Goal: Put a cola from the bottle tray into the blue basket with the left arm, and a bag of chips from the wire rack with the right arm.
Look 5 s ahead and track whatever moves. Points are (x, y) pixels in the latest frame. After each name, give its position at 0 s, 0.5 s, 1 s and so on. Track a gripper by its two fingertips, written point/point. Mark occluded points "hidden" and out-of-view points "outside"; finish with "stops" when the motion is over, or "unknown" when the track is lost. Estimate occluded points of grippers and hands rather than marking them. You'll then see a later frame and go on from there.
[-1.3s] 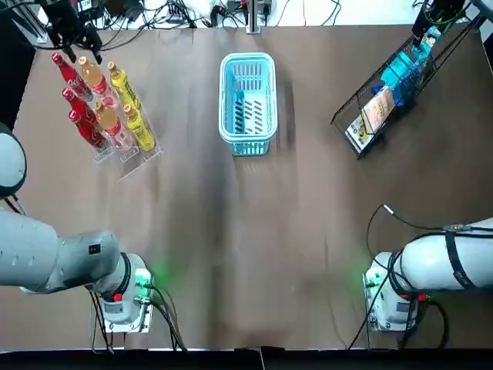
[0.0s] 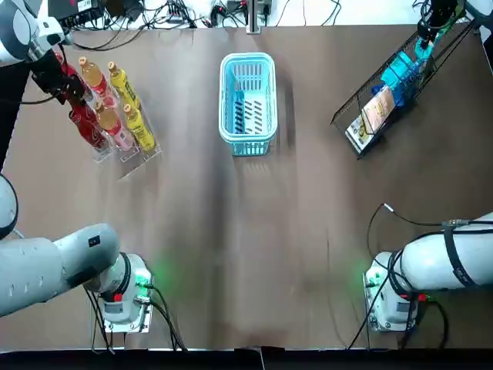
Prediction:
red cola bottle: (83, 110) (83, 110) (83, 110) (81, 107) (66, 85) (71, 64) (115, 64) (166, 76) (196, 79) (221, 88) (232, 102)
turquoise bag of chips: (425, 44) (428, 45) (431, 45) (435, 31) (417, 29) (365, 25) (292, 57) (245, 124) (240, 128) stops
left gripper: (63, 103)/(83, 101) (65, 104)/(79, 102) (68, 105)/(75, 103) (66, 102)/(73, 99) (44, 74)/(53, 71) (50, 49)/(61, 46) (101, 48)/(112, 46) (155, 59)/(166, 57) (185, 64)/(196, 61) (211, 74)/(223, 72) (224, 91)/(235, 90)
right gripper: (423, 47)/(434, 42) (426, 49)/(434, 45) (429, 50)/(434, 48) (432, 34)/(437, 32) (414, 30)/(418, 28) (362, 23)/(366, 21) (291, 46)/(297, 43) (262, 70)/(277, 62) (260, 65)/(276, 59) (303, 44)/(322, 32) (345, 29)/(364, 21)

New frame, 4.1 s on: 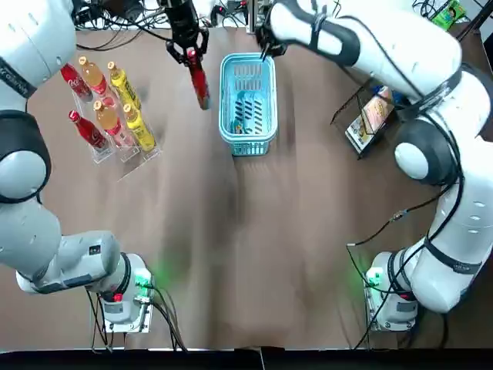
red cola bottle: (199, 80) (225, 89) (233, 104) (240, 120) (244, 123) (247, 123) (260, 122) stops
left gripper: (188, 65)/(200, 62) (215, 76)/(226, 73) (226, 94)/(236, 93) (235, 113)/(245, 112) (235, 115)/(251, 112) (232, 113)/(255, 107) (231, 103)/(254, 93) (186, 68)/(211, 64) (148, 43)/(175, 44) (116, 35)/(144, 38) (92, 33)/(121, 35)
right gripper: (263, 60)/(280, 54) (310, 41)/(328, 29) (350, 27)/(369, 20) (390, 14)/(409, 12) (403, 10)/(423, 10) (410, 9)/(430, 10) (410, 14)/(430, 15) (407, 14)/(427, 15) (403, 13)/(424, 14) stops

